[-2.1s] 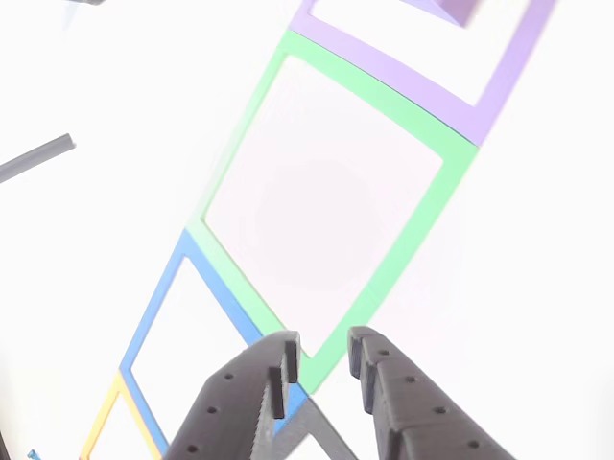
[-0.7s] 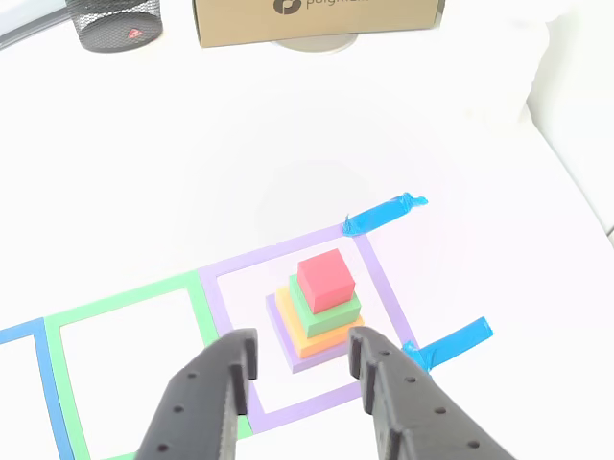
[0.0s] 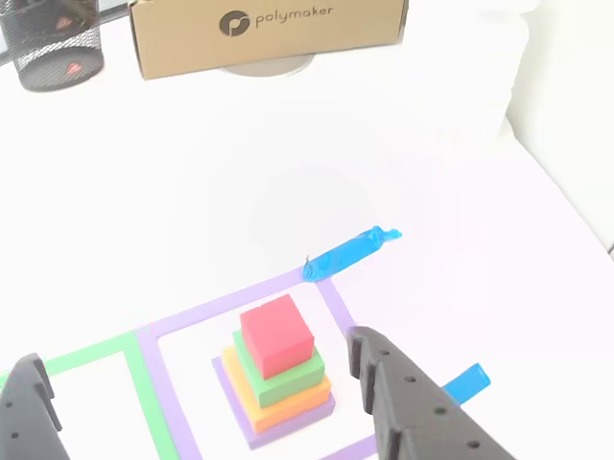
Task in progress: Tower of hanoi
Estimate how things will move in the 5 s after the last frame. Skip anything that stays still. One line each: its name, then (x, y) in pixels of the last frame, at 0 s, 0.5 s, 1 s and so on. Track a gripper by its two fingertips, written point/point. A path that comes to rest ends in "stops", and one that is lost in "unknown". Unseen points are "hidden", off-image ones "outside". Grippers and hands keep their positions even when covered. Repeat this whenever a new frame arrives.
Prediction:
red cube: (277, 337) (227, 433) (207, 374) (224, 368) (250, 373) (273, 363) (296, 353) (306, 352) stops
green cube: (278, 367) (232, 458) (217, 421) (232, 421) (256, 427) (278, 417) (300, 407) (311, 412) (327, 413) (366, 391) (414, 352)
black robot gripper: (34, 360)/(356, 333) (18, 364)/(356, 333) (18, 364)/(356, 333) (23, 363)/(356, 333) (58, 356)/(356, 333) (128, 345)/(356, 333) (199, 334)/(356, 333) (240, 334)/(361, 333) stops

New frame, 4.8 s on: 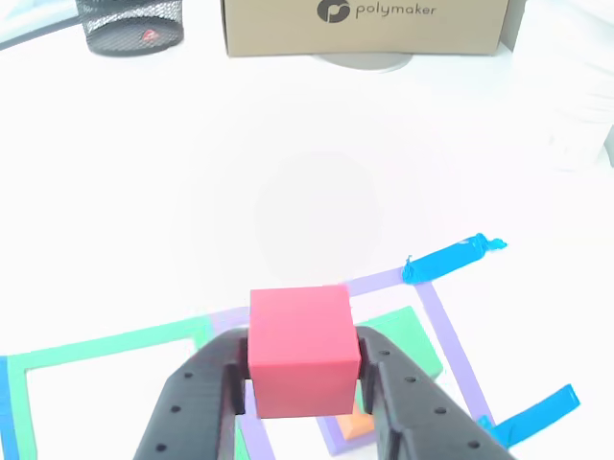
red cube: (304, 351) (304, 351) (304, 351) (304, 351) (304, 351) (304, 351) (304, 350) (302, 369) (263, 404) (214, 302) (166, 260)
green cube: (391, 361) (449, 338) (507, 314) (556, 283) (592, 239) hidden hidden hidden (612, 293) (516, 206) (376, 170)
black robot gripper: (243, 334)/(361, 333) (243, 334)/(361, 333) (243, 334)/(361, 333) (243, 334)/(361, 333) (243, 334)/(361, 333) (243, 334)/(361, 333) (219, 334)/(361, 333) (180, 336)/(358, 333) (194, 335)/(356, 333) (264, 336)/(356, 333) (294, 337)/(356, 333)

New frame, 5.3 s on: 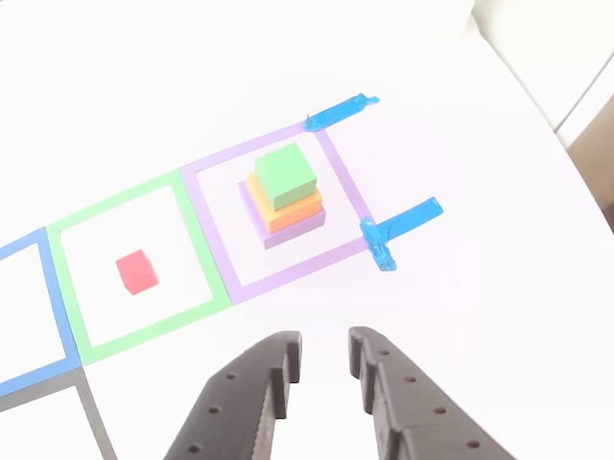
red cube: (137, 271) (72, 341) hidden hidden hidden hidden hidden hidden hidden hidden (169, 350)
green cube: (286, 176) (227, 213) (191, 306) (183, 387) (197, 367) (214, 361) (262, 369) (281, 370) (287, 369) stops
black robot gripper: (294, 337)/(356, 333) (146, 341)/(356, 333) (36, 360)/(356, 333) (16, 365)/(356, 333) (15, 365)/(356, 333) (15, 365)/(356, 333) (31, 361)/(356, 333) (132, 345)/(358, 333) (204, 334)/(359, 333) stops

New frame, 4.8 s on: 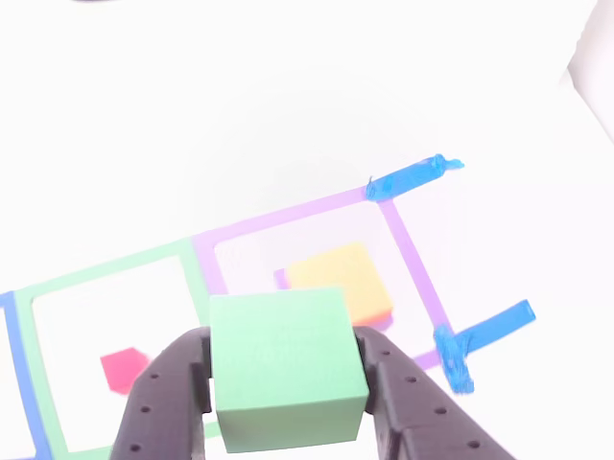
red cube: (127, 371) (234, 320) (341, 269) (421, 297) (511, 383) (553, 397) (604, 449) hidden hidden hidden hidden
green cube: (287, 369) (287, 369) (287, 369) (287, 369) (287, 369) (287, 369) (287, 369) (287, 371) (286, 377) (280, 442) (221, 405)
black robot gripper: (204, 334)/(359, 333) (204, 334)/(359, 333) (204, 334)/(359, 333) (204, 334)/(359, 333) (204, 334)/(359, 333) (204, 334)/(359, 333) (204, 334)/(359, 333) (204, 334)/(359, 333) (151, 338)/(358, 333) (213, 335)/(356, 333) (251, 335)/(356, 333)

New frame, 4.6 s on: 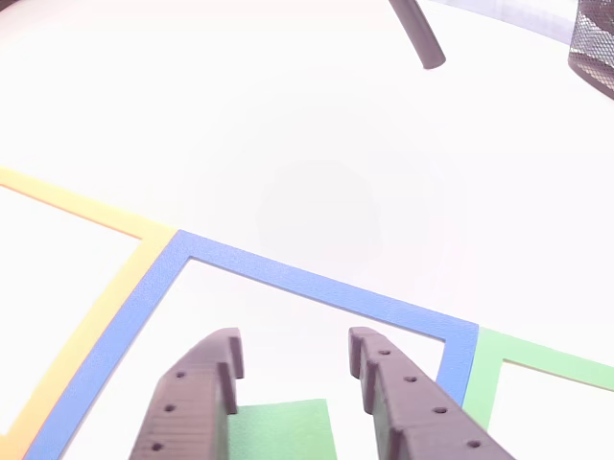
red cube: hidden hidden hidden (215, 259) (192, 329) (169, 399) (192, 394) (214, 388) (237, 383) (241, 377) (240, 339)
green cube: (278, 458) (207, 392) (136, 327) (79, 274) hidden hidden hidden hidden hidden hidden hidden
black robot gripper: (232, 334)/(356, 333) (255, 335)/(356, 333) (279, 337)/(356, 333) (281, 338)/(356, 333) (200, 339)/(356, 333) (118, 341)/(356, 333) (107, 343)/(356, 333) (96, 344)/(356, 333) (85, 346)/(356, 333) (101, 343)/(356, 333) (119, 341)/(356, 333)

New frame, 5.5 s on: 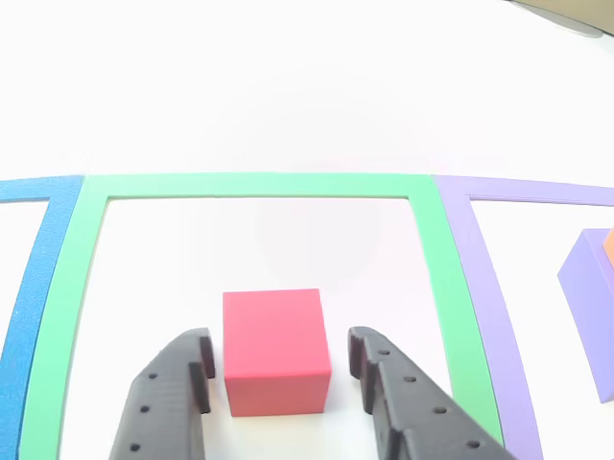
red cube: (276, 352) (303, 354) (303, 354) (303, 354) (303, 354) (303, 354) (303, 354) (303, 354) (303, 354) (303, 354) (289, 363)
green cube: hidden hidden (13, 380) (156, 300) (249, 249) (270, 281) (263, 343) (292, 379) (304, 402) (306, 394) (289, 401)
black robot gripper: (202, 334)/(356, 333) (243, 334)/(361, 333) (243, 334)/(361, 333) (243, 334)/(361, 333) (243, 334)/(361, 333) (243, 334)/(361, 333) (243, 334)/(361, 333) (243, 334)/(361, 333) (243, 334)/(361, 333) (243, 334)/(361, 333) (139, 340)/(357, 333)

